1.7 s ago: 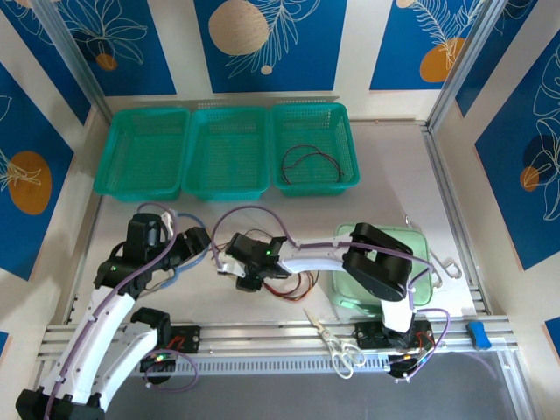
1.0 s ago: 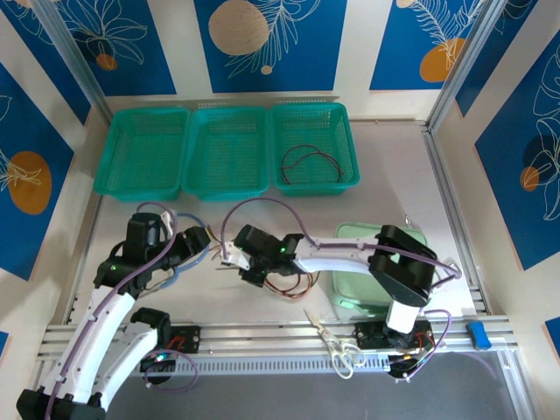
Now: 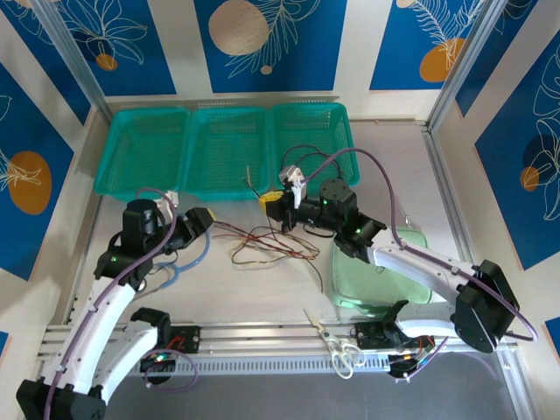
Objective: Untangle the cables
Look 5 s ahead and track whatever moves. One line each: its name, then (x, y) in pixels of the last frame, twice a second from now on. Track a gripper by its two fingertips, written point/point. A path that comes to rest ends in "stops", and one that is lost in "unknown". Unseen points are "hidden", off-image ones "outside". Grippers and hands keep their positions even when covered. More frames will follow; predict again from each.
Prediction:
wavy yellow cable: (275, 228) (273, 242) (271, 256) (268, 269) (266, 272) (266, 272) (266, 272) (266, 272) (267, 271) (271, 262) (278, 232)
black cable: (274, 230) (273, 243) (271, 256) (269, 268) (265, 270) (265, 270) (265, 270) (265, 270) (266, 269) (269, 258) (278, 225)
black cable: (270, 248) (267, 249) (265, 249) (262, 250) (261, 250) stops
robot's left gripper: (202, 226)/(213, 216) (203, 228)/(215, 216) (201, 229)/(214, 219) (200, 232)/(214, 221) (201, 235)/(215, 223) (203, 233)/(218, 221) (203, 235)/(218, 223) (203, 237)/(217, 226) (203, 240)/(217, 229) (201, 232)/(216, 221) (202, 214)/(216, 203)
robot's right gripper: (261, 200)/(261, 200) (254, 172)/(254, 172) (248, 211)/(248, 211) (244, 236)/(251, 229) (262, 238)/(270, 230) (284, 236)/(292, 230) (269, 275)/(274, 267) (259, 289)/(262, 281) (259, 282)/(259, 281) (261, 272)/(261, 272) (284, 219)/(284, 219)

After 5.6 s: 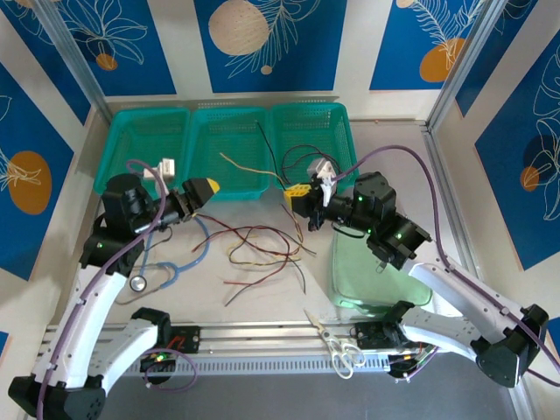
wavy yellow cable: (277, 204) (269, 202) (267, 201) (267, 201) (267, 201) (266, 202) (266, 203) (281, 190) (304, 152) (332, 104) (354, 96)
black cable: (283, 188) (277, 189) (274, 193) (272, 194) (272, 194) (272, 195) (272, 195) (276, 184) (275, 153) (263, 116) (244, 111)
robot's left gripper: (207, 196)/(217, 186) (222, 153)/(225, 143) (251, 137)/(252, 129) (255, 133)/(255, 133) (255, 133)/(255, 133) (254, 135)/(254, 134) (254, 136)/(254, 136) (248, 134)/(248, 134) (225, 113)/(225, 113) (168, 95)/(168, 94) (114, 102)/(114, 102)
robot's right gripper: (287, 193)/(287, 193) (275, 189)/(275, 189) (270, 192)/(270, 191) (270, 194)/(270, 194) (273, 198)/(282, 182) (244, 196)/(249, 174) (244, 182)/(245, 177) (261, 174)/(261, 173) (318, 116)/(318, 115) (382, 72)/(382, 71) (447, 67)/(448, 67)

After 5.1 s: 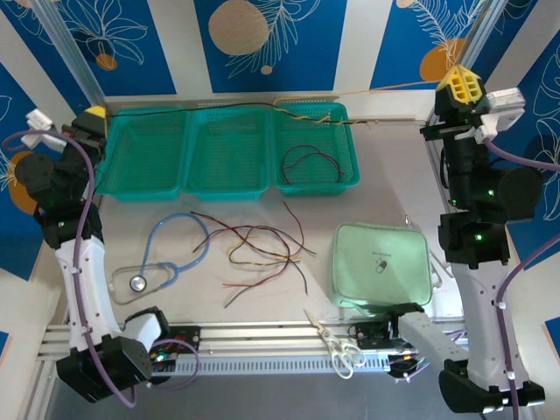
wavy yellow cable: (359, 94) (404, 81) hidden hidden (406, 66) (377, 67) (314, 96) (277, 68) (234, 110) (231, 113) (239, 89)
black cable: (240, 110) (196, 117) (147, 168) (132, 127) (117, 86) (120, 84) (147, 145) (155, 157) (156, 165) stops
robot's left gripper: (100, 109)/(100, 109) (78, 129)/(78, 129) (72, 126)/(72, 126) (73, 48)/(73, 48) outside (74, 36)/(74, 36) (117, 108)/(117, 107) (142, 131)/(142, 131) (144, 161)/(152, 156) (123, 143)/(146, 134) (127, 132)/(153, 122)
robot's right gripper: (458, 68)/(459, 68) (520, 48)/(521, 48) outside (519, 27)/(519, 27) (438, 30)/(438, 30) (399, 22)/(400, 22) outside outside (245, 11)/(245, 11) (239, 11)/(239, 11) (240, 15)/(240, 15)

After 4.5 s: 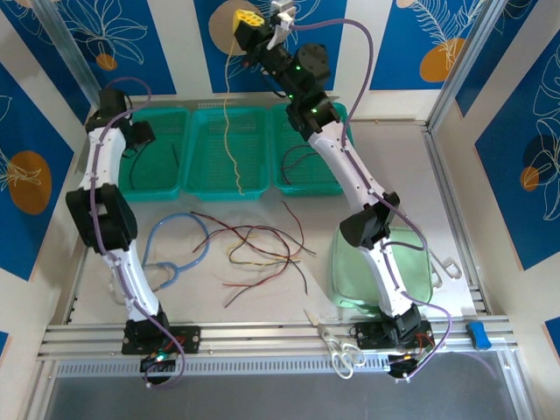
wavy yellow cable: (230, 115) (238, 91) (234, 122) (229, 158) (233, 164) stops
robot's left gripper: (126, 147)/(148, 138) (123, 130)/(150, 120) (138, 145)/(164, 135) (140, 162)/(165, 150) (150, 181)/(175, 168) (154, 190)/(178, 179) (175, 222)/(196, 211) (182, 240)/(201, 228) (187, 248)/(204, 234) (182, 243)/(199, 228) (181, 242)/(198, 227)
robot's right gripper: (237, 14)/(238, 14) (242, 10)/(242, 10) (229, 110)/(230, 110) (227, 136)/(227, 136) (235, 156)/(246, 156) (232, 132)/(247, 130) (266, 242)/(276, 235) (253, 285)/(256, 272) (244, 311)/(241, 296) (240, 306)/(236, 293) (238, 296)/(236, 285)

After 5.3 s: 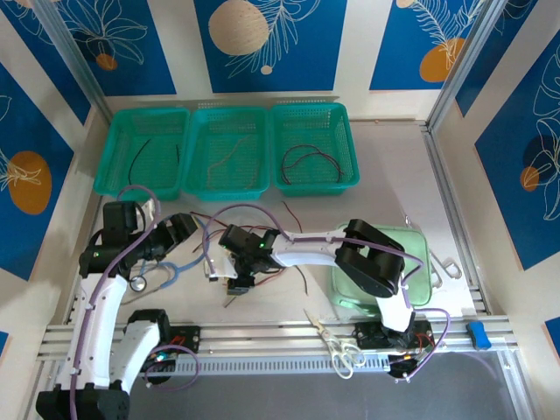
bright red cable: (251, 251) (250, 251) (244, 242) (234, 223) (233, 220) (230, 218) (229, 217) (229, 212) (230, 207) (267, 174) (304, 141)
black cable: (250, 255) (249, 254) (243, 245) (232, 225) (230, 222) (228, 220) (225, 219) (225, 215) (224, 211) (215, 188) (206, 165)
robot's left gripper: (178, 241)/(195, 226) (176, 240)/(193, 225) (170, 224)/(187, 211) (172, 220)/(186, 207) (178, 203)/(186, 195) (185, 195)/(192, 188) (192, 194)/(197, 190) (194, 190)/(194, 190) (191, 184)/(191, 184) (162, 150)/(162, 150) (130, 140)/(131, 140)
robot's right gripper: (230, 290)/(229, 279) (229, 283)/(229, 283) (216, 256)/(216, 255) (215, 189)/(215, 189) (219, 174)/(220, 174) (216, 187)/(216, 187) (203, 189)/(203, 189) (201, 193)/(201, 193) (225, 166)/(225, 166) (310, 102)/(311, 102) (404, 77)/(404, 77)

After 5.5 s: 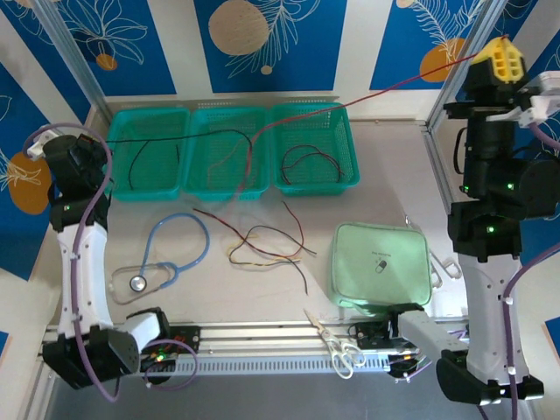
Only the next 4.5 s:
bright red cable: (341, 108) (422, 115) (496, 112) (419, 91) (363, 88) (340, 111) (317, 133) (304, 151) (306, 160) (308, 165)
black cable: (197, 143) (173, 152) (155, 158) (143, 135) (136, 121) (136, 120) stops
robot's left gripper: (86, 143)/(86, 142) (66, 147)/(66, 147) (67, 128)/(67, 127) (39, 65)/(39, 65) (42, 67)/(42, 66) (42, 64)/(41, 64) (42, 64)/(42, 64) (49, 63)/(49, 62) (53, 60)/(53, 60) (51, 53)/(51, 53)
robot's right gripper: (499, 41)/(499, 41) (552, 32)/(552, 32) outside outside outside outside (343, 16)/(343, 16) (324, 120)/(324, 121) (323, 153)/(323, 153) (328, 130)/(344, 137)

